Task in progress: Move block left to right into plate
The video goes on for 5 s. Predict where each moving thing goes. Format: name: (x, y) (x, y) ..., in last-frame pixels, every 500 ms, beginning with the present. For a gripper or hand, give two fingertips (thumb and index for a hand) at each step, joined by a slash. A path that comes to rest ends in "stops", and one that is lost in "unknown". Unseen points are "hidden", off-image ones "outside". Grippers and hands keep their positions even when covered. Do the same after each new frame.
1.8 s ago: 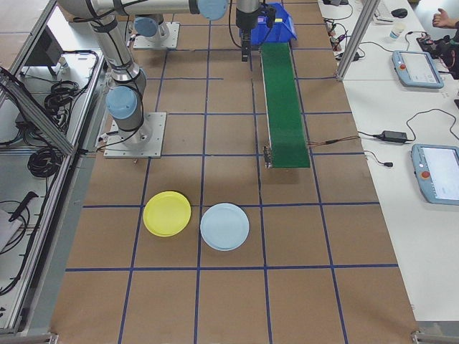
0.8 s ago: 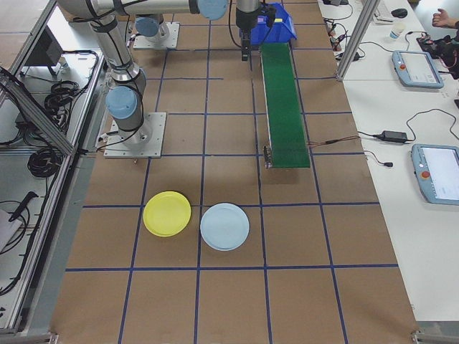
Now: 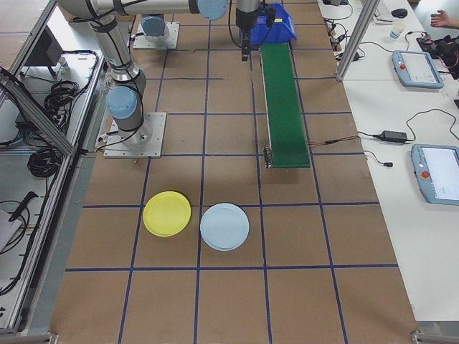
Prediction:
purple block: hidden hidden hidden hidden hidden hidden hidden (283, 33) (280, 39) (278, 46) (278, 50)
robot's left gripper: outside/(256, 5) (263, 11)/(263, 19) (261, 19)/(260, 27) (259, 29)/(259, 31) (260, 17)/(260, 19) outside (282, 13)/(281, 15) (284, 38)/(283, 42) (277, 38)/(275, 47) (279, 19)/(278, 28) (281, 11)/(280, 19)

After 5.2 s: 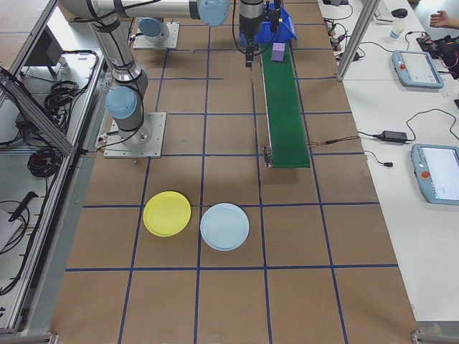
purple block: (278, 52) hidden hidden (280, 63) (281, 67) (281, 72) (282, 77) (283, 81) (283, 86) (284, 90) (285, 96)
yellow block: hidden hidden hidden (278, 24) (280, 17) (283, 9) (283, 25) (282, 43) (281, 50) (280, 57) (281, 61)
robot's left gripper: (281, 6)/(281, 15) (280, 11)/(279, 19) (277, 22)/(276, 30) (277, 27)/(277, 31) (281, 7)/(281, 11) (283, 5)/(282, 9) (284, 30)/(283, 34) (282, 37)/(279, 43) (281, 37)/(278, 44) (274, 16)/(272, 25) outside
robot's right gripper: (248, 52)/(249, 67) (264, 63)/(265, 79) (277, 94)/(276, 112) (291, 117)/(290, 137) (300, 125)/(301, 145) (298, 123)/(298, 143) (295, 118)/(295, 139) (295, 116)/(295, 136) (294, 115)/(294, 135) (296, 111)/(294, 132) (297, 106)/(295, 126)

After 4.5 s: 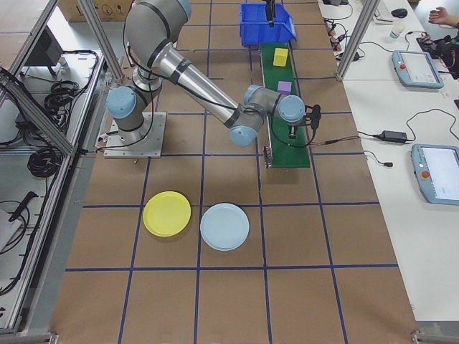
purple block: (284, 90) (285, 96) (285, 102) (286, 107) (286, 112) (287, 118) (280, 135) (270, 157) (259, 179) (246, 196) (232, 213)
yellow block: (280, 57) (281, 61) (282, 65) (283, 69) (284, 74) (284, 78) (285, 83) (286, 88) (286, 94) (287, 99) (288, 105)
human hand: (437, 8)/(430, 11) (433, 14)/(428, 14) (430, 20)/(425, 17) (427, 24)/(424, 19) stops
robot's left gripper: (275, 17)/(273, 26) outside outside outside outside outside stops
robot's right gripper: (296, 111)/(294, 132) (297, 106)/(295, 127) (291, 102)/(290, 122) (291, 101)/(289, 121) (291, 101)/(289, 120) (290, 103)/(288, 122) (287, 121)/(286, 129) (286, 135)/(286, 141) (257, 174)/(257, 183) (227, 200)/(227, 216) (224, 207)/(223, 230)

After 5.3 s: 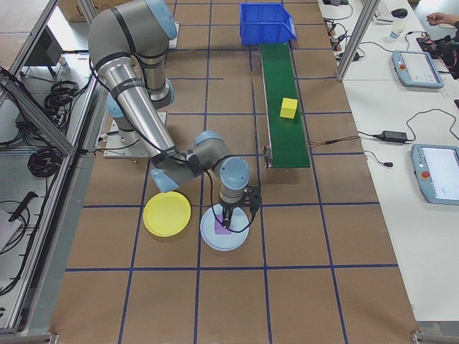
yellow block: (288, 108) (289, 115) (290, 121) (292, 126) (292, 133) (292, 137) (267, 148) (229, 165) (189, 190) (172, 201) (172, 201)
robot's right gripper: (230, 199)/(227, 221) (266, 158)/(264, 178) (288, 124)/(284, 144) (295, 112)/(289, 132) (297, 125)/(293, 137) (296, 133)/(294, 140) (275, 142)/(273, 149) (229, 163)/(227, 170) (190, 185)/(185, 198) (180, 189)/(170, 211) (194, 183)/(183, 204)

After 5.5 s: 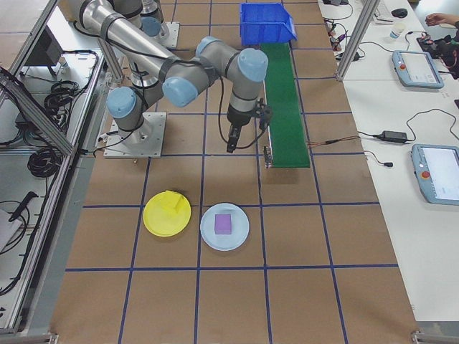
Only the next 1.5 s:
robot's right gripper: (233, 134)/(229, 152) (248, 83)/(249, 98) (253, 53)/(253, 68) (252, 49)/(252, 63)

